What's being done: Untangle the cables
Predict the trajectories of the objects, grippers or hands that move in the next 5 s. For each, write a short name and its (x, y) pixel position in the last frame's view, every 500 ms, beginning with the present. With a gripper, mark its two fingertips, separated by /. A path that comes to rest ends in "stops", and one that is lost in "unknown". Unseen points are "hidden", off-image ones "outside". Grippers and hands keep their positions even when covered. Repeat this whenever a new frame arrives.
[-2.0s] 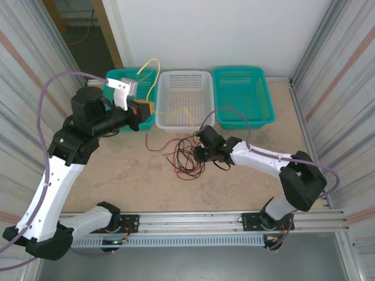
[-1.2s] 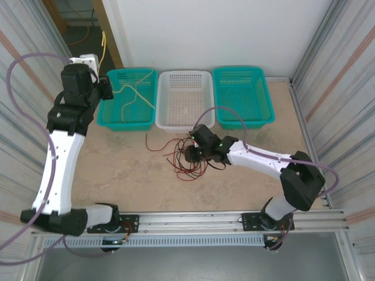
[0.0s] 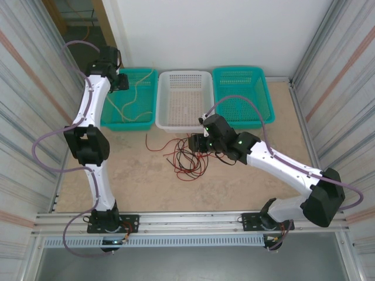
red cable: (192, 152) (192, 152) (192, 152) (192, 152) (192, 152) (192, 152) (192, 152) (202, 156) stops
black cable: (190, 154) (190, 154) (190, 154) (190, 154) (190, 154) (190, 154) (190, 154) (196, 158) stops
robot's left gripper: (110, 87)/(123, 86) (118, 89)/(128, 88) (149, 146)/(156, 145) (149, 144)/(154, 143) (149, 143)/(155, 142) (150, 141)/(155, 140) (150, 141)/(155, 140) (151, 139)/(155, 139) (146, 137)/(151, 137) (144, 138)/(149, 137) (142, 138)/(148, 137)
robot's right gripper: (191, 142)/(200, 141) (194, 141)/(203, 140) (194, 149)/(202, 149) (175, 159)/(182, 158) (178, 162)/(179, 162) (186, 151)/(195, 150) (197, 153)/(202, 152) (207, 165)/(211, 164) (191, 141)/(195, 140) (188, 135)/(193, 134) (170, 159)/(181, 154)

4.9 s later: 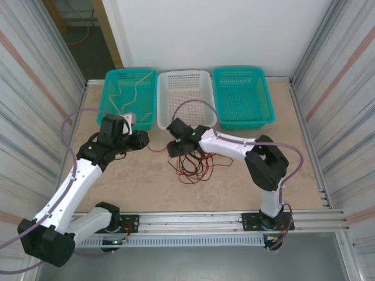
red cable: (173, 149) (173, 151) (176, 153) (176, 154) (176, 154) (179, 151) (181, 144) (182, 138) (177, 119) (176, 99) (177, 95)
red cable: (193, 168) (197, 172) (200, 171) (202, 171) (202, 171) (203, 167) stops
black cable: (197, 157) (200, 157) (204, 157) stops
black cable: (191, 160) (194, 161) (198, 161) (200, 161) (200, 161) (199, 155) (197, 158) (194, 160) stops
black cable: (189, 164) (193, 165) (197, 165) (199, 164) (199, 164) (198, 158) (196, 161) (192, 163) stops
robot's left gripper: (143, 138)/(148, 137) (140, 136)/(146, 135) (139, 137)/(146, 136) (140, 140)/(146, 139) (142, 139)/(148, 137) (154, 133)/(163, 133) (182, 124)/(191, 134) (195, 124)/(195, 124) (178, 97)/(179, 97) (169, 75)/(169, 75) (174, 76)/(175, 76)
robot's right gripper: (173, 150)/(184, 146) (187, 170)/(188, 170) (215, 163)/(219, 162) (203, 155)/(212, 152) (204, 175)/(212, 172) (198, 143)/(199, 143) (195, 109)/(196, 109) (193, 102)/(193, 101) (201, 113)/(217, 111) (203, 120)/(220, 116) (184, 112)/(198, 108)

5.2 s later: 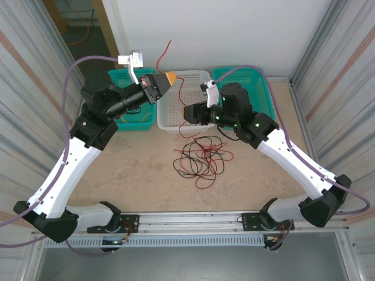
red cable: (178, 95) (179, 97) (229, 57) (230, 96) (229, 107) stops
robot's left gripper: (175, 76)/(175, 76) (167, 78)/(173, 79) (157, 122)/(167, 121) (168, 136)/(177, 133) (165, 129)/(174, 126) (163, 126)/(172, 122) (151, 121)/(161, 117) (148, 131)/(159, 126) (150, 133)/(160, 128) (161, 138)/(172, 136) (162, 136)/(173, 135)
robot's right gripper: (183, 109)/(191, 107) (192, 104)/(192, 104) (238, 65)/(238, 65) (234, 96)/(234, 96) (227, 113)/(227, 113) (223, 113)/(223, 113) (220, 114)/(220, 114) (218, 114)/(223, 115) (221, 108)/(233, 110) (217, 145)/(231, 149) (218, 144)/(224, 147)

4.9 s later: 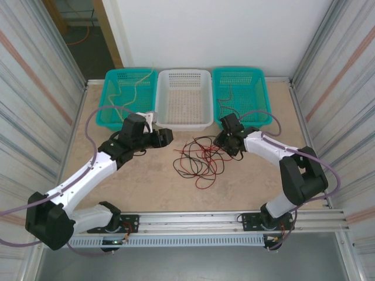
red cable: (208, 153) (198, 147) (196, 139) (202, 125) (206, 115) (205, 116) (206, 112) (219, 97) (244, 76) (241, 80) (239, 92)
black cable: (206, 155) (202, 155) (193, 152) (195, 142) (197, 138) (197, 143) (196, 141) (198, 143) (206, 147) (198, 144) (190, 134)
robot's left gripper: (162, 136)/(173, 135) (181, 132)/(192, 135) (188, 131)/(199, 135) (183, 147)/(191, 149) (183, 139)/(193, 143) (191, 137)/(200, 143) (193, 140)/(193, 140) (183, 156)/(183, 156) (174, 162)/(174, 162) (179, 143)/(180, 144) (179, 132)/(180, 132)
robot's right gripper: (218, 143)/(225, 148) (207, 134)/(208, 134) (203, 123)/(203, 122) (215, 106)/(215, 106) (221, 97)/(221, 97) (216, 98)/(216, 98) (220, 94)/(221, 94) (244, 79)/(244, 79) (266, 67)/(266, 67) (255, 65)/(255, 65) (255, 75)/(255, 76)

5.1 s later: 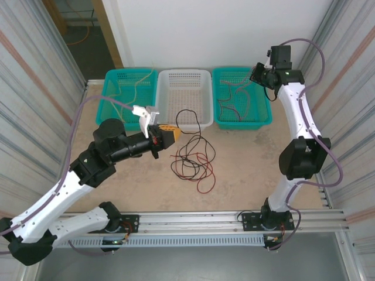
red cable: (239, 94) (234, 104) stops
black cable: (189, 133) (192, 112) (194, 106) (187, 100) (183, 98) (186, 105) stops
robot's left gripper: (180, 131)/(180, 131) (180, 111)/(180, 111) (185, 96)/(185, 97) (182, 70)/(183, 70) (172, 74)/(184, 73) (161, 105)/(172, 106) (156, 128)/(165, 129) (167, 132)/(175, 133) (170, 130)/(179, 132) (172, 131)/(181, 135) (172, 131)/(181, 135)
robot's right gripper: (255, 75)/(256, 76) (237, 94)/(249, 97) (221, 106)/(235, 107) (210, 120)/(224, 121) (213, 131)/(227, 132) (200, 149)/(211, 148) (214, 152)/(219, 152) (216, 155)/(216, 155) (215, 143)/(216, 143) (211, 148)/(221, 147) (216, 157)/(218, 157)

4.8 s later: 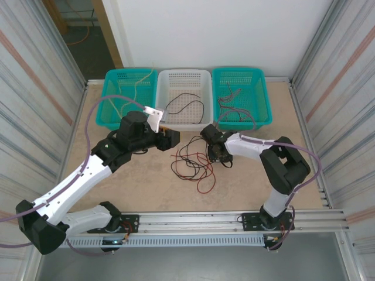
red cable: (197, 172) (197, 172) (198, 170) (200, 171) (200, 171) (200, 170) (203, 170) (205, 170) stops
black cable: (197, 153) (195, 152) (189, 140) (184, 137) (183, 136) (184, 131) (183, 115) (183, 92) (183, 85) (185, 103) (185, 103)
robot's left gripper: (172, 131)/(181, 135) (172, 131)/(182, 135) (176, 124)/(187, 131) (165, 122)/(179, 131) (156, 117)/(172, 126) (171, 123)/(171, 123) (169, 107)/(169, 108) (161, 81)/(161, 81) (166, 69)/(178, 68) (163, 83)/(174, 82) (159, 113)/(167, 113)
robot's right gripper: (215, 157)/(221, 157) (215, 150)/(216, 150) (198, 132)/(198, 132) (200, 127)/(200, 126) (199, 127)/(200, 127) (203, 124)/(203, 124) (199, 145)/(212, 140) (208, 153)/(215, 152) (219, 140)/(230, 140) (217, 145)/(229, 145) (208, 161)/(215, 160)

